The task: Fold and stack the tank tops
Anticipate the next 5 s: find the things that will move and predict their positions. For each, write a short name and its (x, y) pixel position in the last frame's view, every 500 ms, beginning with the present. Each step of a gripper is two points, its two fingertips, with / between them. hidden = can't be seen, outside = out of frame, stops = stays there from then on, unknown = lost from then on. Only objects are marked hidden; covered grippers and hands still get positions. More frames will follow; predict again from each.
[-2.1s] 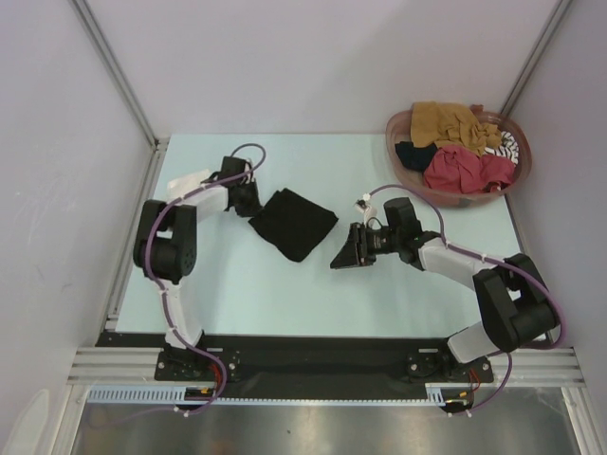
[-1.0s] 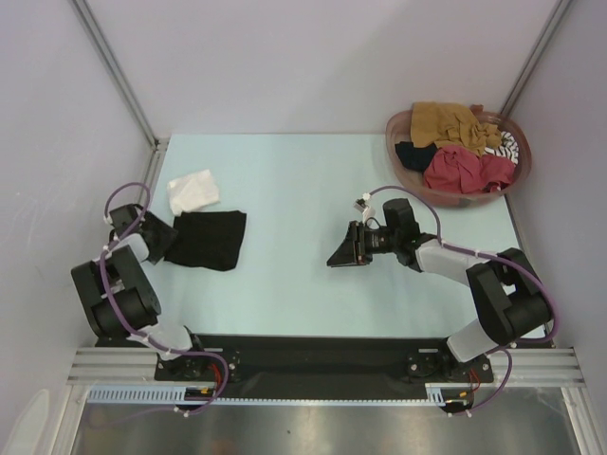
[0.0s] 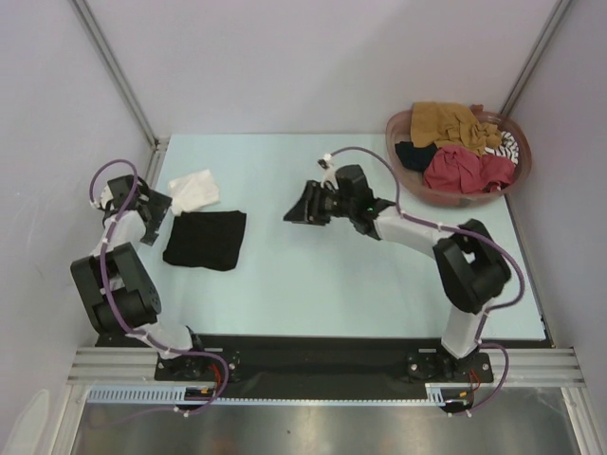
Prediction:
white tank top: (193, 191) (194, 191) (194, 191) (219, 183) (236, 180) (249, 182) (252, 184) (251, 184) (245, 186) (233, 190) (214, 193)
left gripper: (172, 198)/(153, 245) (167, 186)/(154, 221) (174, 194)/(170, 206) (200, 186)/(197, 192) (217, 181)/(214, 187) (230, 183)/(227, 189) (234, 186)/(231, 191) (233, 178)/(230, 183) (228, 175)/(225, 180) (219, 179)/(217, 184) (202, 186)/(199, 190)
right gripper: (284, 218)/(294, 223) (243, 202)/(255, 209) (228, 201)/(242, 209) (243, 197)/(259, 205) (260, 189)/(275, 198) (265, 187)/(278, 197) (268, 183)/(278, 191) (269, 186)/(275, 191) (262, 188)/(266, 191) (247, 186)/(251, 190) (225, 185)/(228, 188)

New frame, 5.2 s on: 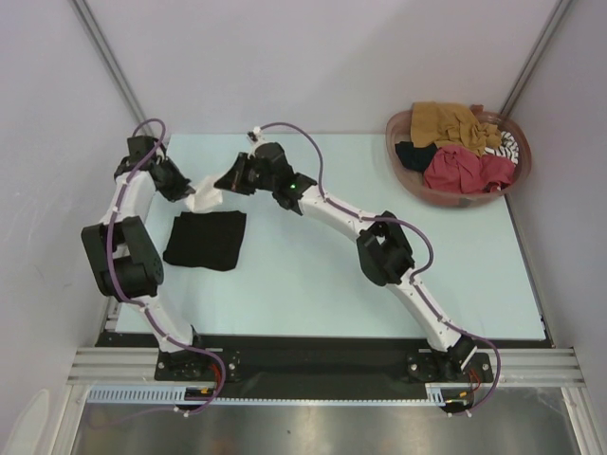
white tank top: (205, 194) (193, 204) (197, 225) (198, 237) (198, 236) (200, 237) stops
left gripper: (193, 189)/(191, 193) (177, 195)/(175, 200) (180, 216)/(177, 220) (182, 228)/(179, 233) (182, 228)/(180, 233) (185, 229)/(182, 234) (187, 233)/(182, 240) (178, 228)/(165, 247) (192, 220)/(180, 235) (201, 234)/(192, 242) (198, 232)/(189, 244)
right gripper: (214, 184)/(217, 187) (207, 197)/(210, 200) (213, 225)/(216, 227) (213, 238)/(216, 241) (212, 235)/(216, 237) (218, 238)/(221, 241) (223, 243)/(226, 246) (221, 240)/(228, 245) (211, 225)/(217, 230) (216, 231)/(220, 235) (218, 235)/(222, 238)

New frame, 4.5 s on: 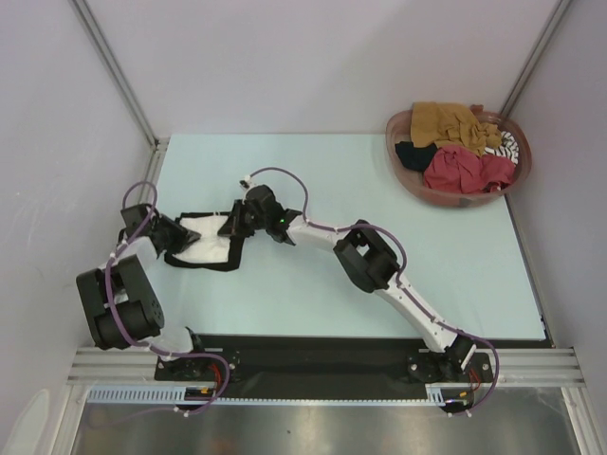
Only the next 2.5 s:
left gripper: (201, 235)/(192, 244) (198, 231)/(189, 244) (197, 226)/(189, 238) (196, 221)/(189, 232) (219, 223)/(227, 239) (242, 225)/(265, 246)
right gripper: (217, 232)/(221, 236) (218, 235)/(222, 238) (214, 245)/(218, 247) (210, 255)/(214, 257) (278, 245)/(286, 256) (348, 234)/(360, 256)

